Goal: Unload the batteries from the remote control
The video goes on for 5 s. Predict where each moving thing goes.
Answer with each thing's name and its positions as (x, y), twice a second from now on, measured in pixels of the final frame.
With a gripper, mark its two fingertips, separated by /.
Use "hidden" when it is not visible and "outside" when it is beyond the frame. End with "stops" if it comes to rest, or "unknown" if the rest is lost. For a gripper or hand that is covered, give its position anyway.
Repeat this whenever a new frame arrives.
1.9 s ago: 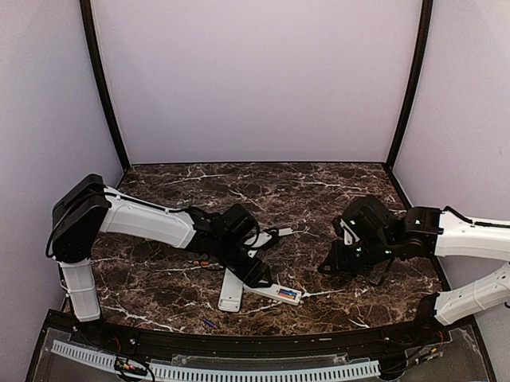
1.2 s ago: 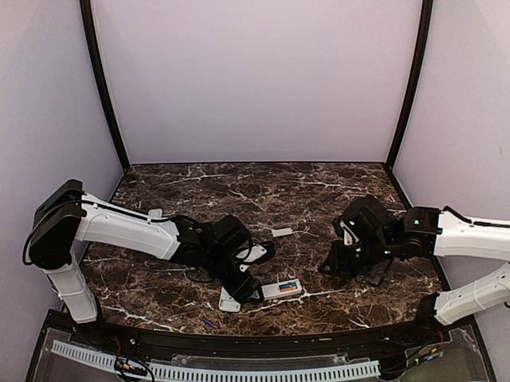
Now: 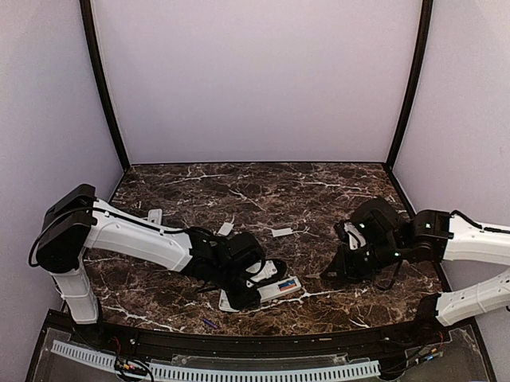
thin clear-handled screwdriver: (325, 275) (323, 277) (320, 280) (318, 281) (317, 281) (318, 281) (317, 281) (316, 282) (315, 281) (312, 278) (309, 275)
robot's right gripper: (323, 277)/(326, 278) (319, 282)/(322, 282) (317, 283)/(320, 284) (316, 283)/(319, 283) (315, 284)/(318, 284) (318, 283)/(320, 283) (316, 283)/(319, 283) (315, 284)/(317, 285) (314, 285)/(317, 285) (314, 285)/(317, 285) (304, 278)/(306, 279)

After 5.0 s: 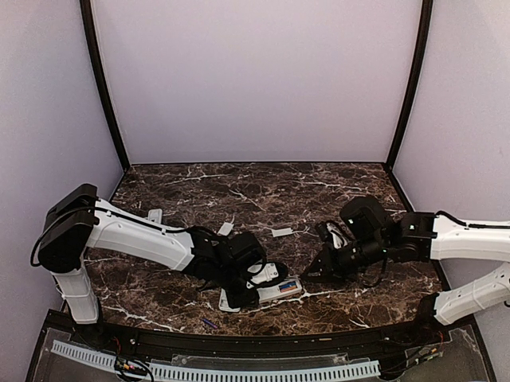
thin clear-handled screwdriver: (308, 275) (312, 277) (316, 280) (316, 281) (315, 282) (315, 283) (314, 284) (309, 282) (312, 285) (315, 283) (316, 283)
robot's right gripper: (303, 278)/(306, 278) (316, 280)/(319, 281) (315, 283)/(318, 283) (315, 283)/(318, 284) (313, 285)/(316, 285) (313, 286)/(315, 287) (313, 287)/(315, 288) (304, 284)/(306, 285) (312, 289)/(315, 289) (314, 286)/(317, 287) (315, 284)/(318, 285)

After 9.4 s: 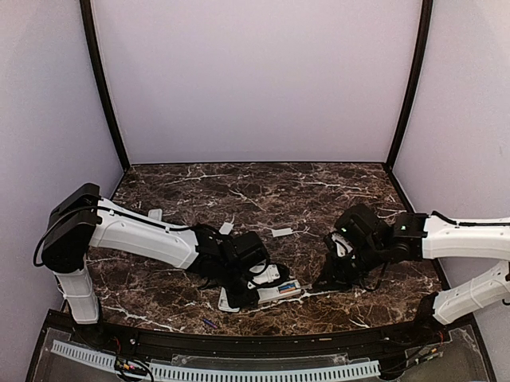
orange battery: (288, 289) (288, 289) (280, 294) (279, 307) (291, 335) (298, 348) (300, 352) stops
robot's right gripper: (315, 287)/(317, 288) (315, 289)/(318, 289) (315, 287)/(317, 288) (309, 280)/(311, 281) (314, 282)/(316, 283) (312, 284)/(315, 286) (308, 284)/(310, 285) (304, 286)/(306, 288) (303, 287)/(305, 289) (310, 285)/(311, 287) (308, 286)/(310, 288)

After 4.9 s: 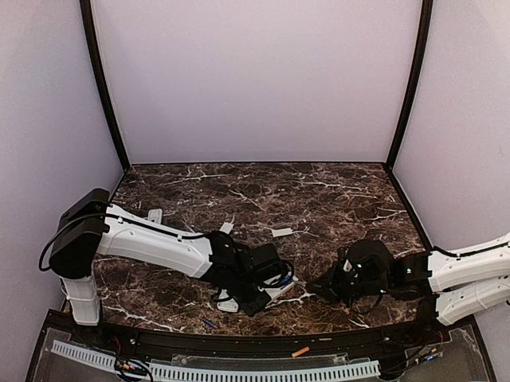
blue battery: (284, 280) (287, 278) (294, 274) (301, 267) stops
thin clear-handled screwdriver: (312, 284) (310, 286) (312, 283) (318, 275) (326, 264) (327, 265) (325, 272) stops
white remote with printed label: (154, 224) (154, 224) (154, 224) (154, 224) (154, 224) (154, 224) (154, 224) (154, 224) (154, 224) (154, 220) (154, 210)
robot's left gripper: (253, 299)/(262, 309) (254, 300)/(262, 310) (254, 300)/(262, 309) (253, 299)/(262, 309) (251, 271)/(271, 286) (211, 212)/(233, 215) (169, 205)/(191, 201) (135, 206)/(157, 197) (139, 224)/(161, 215) (146, 231)/(162, 227) (146, 231)/(159, 229)
robot's right gripper: (309, 285)/(311, 287) (303, 286)/(305, 288) (306, 285)/(307, 286) (317, 280)/(318, 282) (327, 263)/(330, 265) (323, 260)/(326, 261) (320, 262)/(325, 264) (314, 269)/(331, 273) (314, 258)/(336, 264) (317, 250)/(339, 257) (320, 248)/(342, 256)

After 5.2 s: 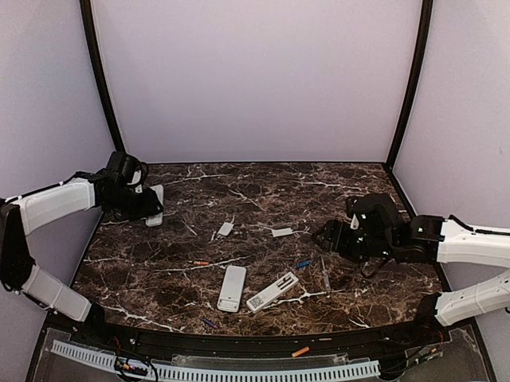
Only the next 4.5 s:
white remote with printed label: (155, 205) (197, 216) (232, 230) (236, 229) (247, 229) (267, 241) (264, 270) (263, 279) (263, 283) (264, 275)
robot's left gripper: (150, 214)/(163, 210) (200, 228)/(213, 226) (224, 236)/(239, 236) (227, 237)/(242, 237) (213, 233)/(239, 232) (220, 229)/(235, 232) (246, 252)/(250, 256) (249, 256)/(251, 258) (253, 261)/(253, 262) (252, 254)/(253, 254)
robot's right gripper: (313, 237)/(334, 245) (261, 213)/(279, 221) (237, 217)/(253, 224) (232, 222)/(238, 225) (247, 219)/(251, 221) (265, 235)/(267, 235) (263, 273)/(263, 273) (261, 276)/(261, 276) (259, 279)/(259, 278) (269, 255)/(271, 253)

